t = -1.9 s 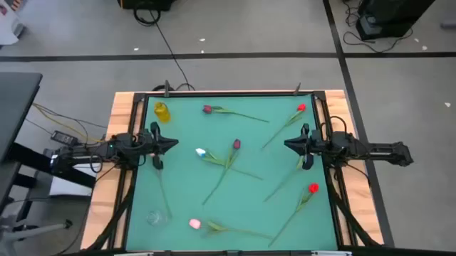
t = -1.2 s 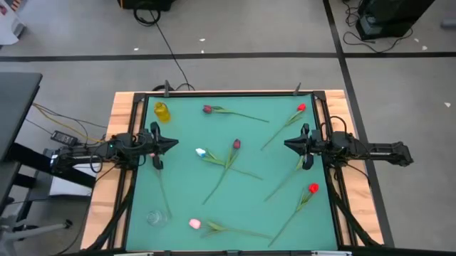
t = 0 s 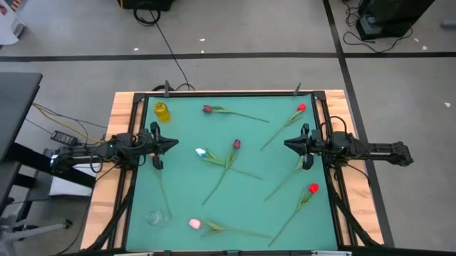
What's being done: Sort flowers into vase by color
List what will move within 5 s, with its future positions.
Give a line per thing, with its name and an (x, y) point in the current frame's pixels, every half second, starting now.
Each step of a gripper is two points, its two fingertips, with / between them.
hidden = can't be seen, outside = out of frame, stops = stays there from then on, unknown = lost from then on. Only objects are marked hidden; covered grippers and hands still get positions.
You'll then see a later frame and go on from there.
robot's left gripper: (178, 142)/(178, 143) (178, 142)/(178, 143) (174, 134)/(174, 136) (170, 125)/(171, 126) (177, 128)/(177, 128) (170, 149)/(170, 149) (159, 166)/(163, 166) (152, 174)/(161, 173) (159, 176)/(166, 176) (164, 176)/(165, 176) (164, 175)/(165, 175)
robot's right gripper: (284, 143)/(284, 141) (284, 143)/(284, 141) (285, 141)/(285, 138) (301, 117)/(302, 115) (308, 105)/(307, 106) (300, 111)/(300, 111) (295, 117)/(294, 117) (291, 121)/(290, 122) (290, 122)/(289, 124) (290, 122)/(289, 124) (283, 131)/(284, 132)

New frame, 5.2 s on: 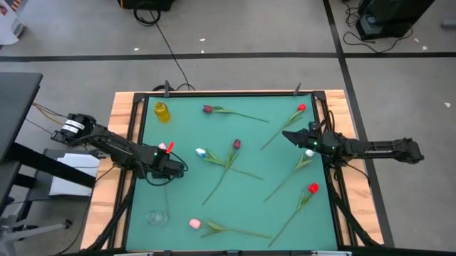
white tulip: (291, 173) (291, 173) (291, 173) (291, 173) (291, 173) (291, 173) (291, 173) (290, 173) (289, 173) (279, 162) (248, 134)
robot's left gripper: (164, 175)/(165, 175) (164, 175)/(166, 175) (165, 174)/(166, 174) (157, 174)/(164, 173) (160, 165)/(169, 165) (163, 164)/(172, 164) (172, 151)/(179, 153) (187, 138)/(191, 143) (192, 128)/(194, 134) (192, 126)/(194, 132) (192, 120)/(194, 126)
robot's right gripper: (282, 132)/(283, 133) (281, 132)/(282, 134) (281, 132)/(281, 133) (277, 138)/(280, 140) (280, 143)/(286, 144) (267, 142)/(273, 143) (282, 167)/(289, 167) (291, 177)/(299, 177) (288, 173)/(295, 175) (284, 166)/(285, 167) (244, 138)/(244, 138)

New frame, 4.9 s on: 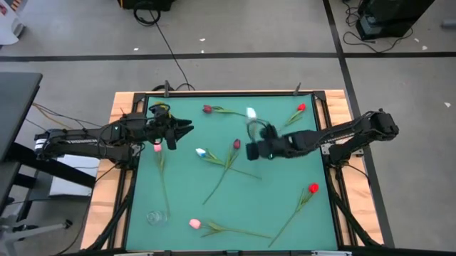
white tulip: (254, 139) (228, 112) (214, 100) (189, 87) (181, 91) (181, 92) (181, 92) (177, 90) (169, 83) (164, 75) (161, 72)
robot's left gripper: (191, 121)/(194, 127) (198, 114)/(200, 120) (193, 109)/(195, 115) (172, 104)/(174, 110) (171, 95)/(176, 101) (177, 88)/(182, 95) (184, 92)/(185, 94) (180, 90)/(180, 91) (168, 82)/(168, 82) (166, 74)/(166, 74) (162, 71)/(162, 71)
robot's right gripper: (251, 144)/(251, 144) (227, 121)/(227, 121) (219, 103)/(219, 103) (188, 96)/(188, 96) (182, 99)/(182, 99) (182, 100)/(182, 100) (182, 100)/(182, 100) (190, 96)/(190, 90) (225, 79)/(226, 73) (254, 79)/(256, 71) (255, 79)/(256, 72)

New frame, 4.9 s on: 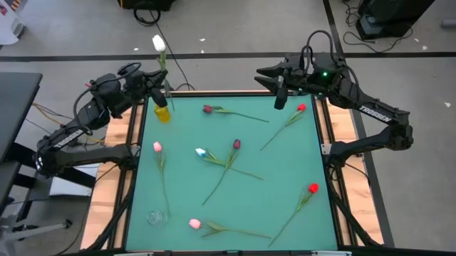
white tulip: (164, 69) (155, 80) (145, 74) (142, 72) (145, 77) (148, 84) (149, 90) stops
robot's left gripper: (165, 70)/(166, 71) (156, 82)/(156, 82) (144, 72)/(144, 72) (142, 69)/(143, 69) (144, 74)/(145, 74) (147, 82)/(150, 83) (147, 90)/(155, 92) (142, 111)/(150, 112) (159, 131)/(165, 132) (180, 132)/(187, 132) (203, 156)/(209, 149)

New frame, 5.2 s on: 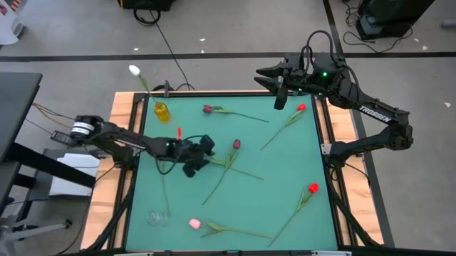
white tulip with blue base: (225, 164) (225, 164) (225, 164) (227, 167) (227, 168) (214, 155) (218, 148) (217, 136) (215, 124) (215, 114) (216, 106)
dark purple tulip: (224, 169) (224, 169) (224, 169) (226, 169) (225, 169) (214, 160) (236, 164) (247, 173) stops
robot's left gripper: (211, 160)/(216, 153) (216, 164)/(222, 157) (213, 161)/(217, 156) (216, 159)/(217, 158) (219, 159)/(220, 159) (204, 146)/(205, 145) (215, 135)/(215, 135) (213, 129)/(213, 129) (209, 112)/(209, 113) (209, 110)/(209, 111) (215, 99)/(216, 100)
robot's right gripper: (255, 79)/(256, 72) (255, 79)/(256, 72) (255, 79)/(256, 72) (255, 79)/(256, 71) (255, 78)/(256, 71) (255, 78)/(256, 71) (255, 77)/(256, 70) (255, 77)/(256, 70) (255, 77)/(257, 70) (247, 87)/(248, 81) (218, 118)/(218, 112)

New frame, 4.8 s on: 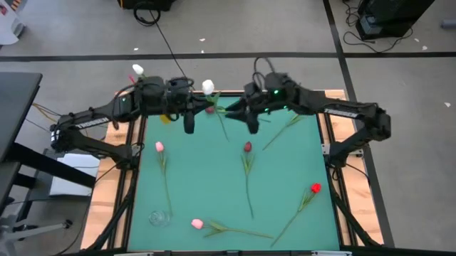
white tulip with blue base: (216, 107) (217, 105) (218, 102) (222, 97) (224, 97) (202, 85) (185, 85) (163, 78) (155, 84) (154, 87) (158, 87)
robot's left gripper: (212, 102)/(213, 103) (216, 100)/(216, 100) (214, 95)/(215, 98) (219, 92)/(221, 102) (224, 97)/(224, 98) (201, 86)/(201, 86) (186, 86)/(186, 87) (164, 78)/(164, 79) (157, 85)/(157, 85) (153, 86)/(154, 86) (161, 87)/(162, 87)
robot's right gripper: (225, 116)/(225, 110) (217, 115)/(218, 109) (218, 112)/(218, 111) (220, 103)/(220, 103) (220, 108)/(219, 107) (247, 95)/(248, 87) (255, 91)/(256, 82) (246, 96)/(247, 88) (245, 105)/(245, 96) (260, 104)/(261, 96) (269, 105)/(270, 98)

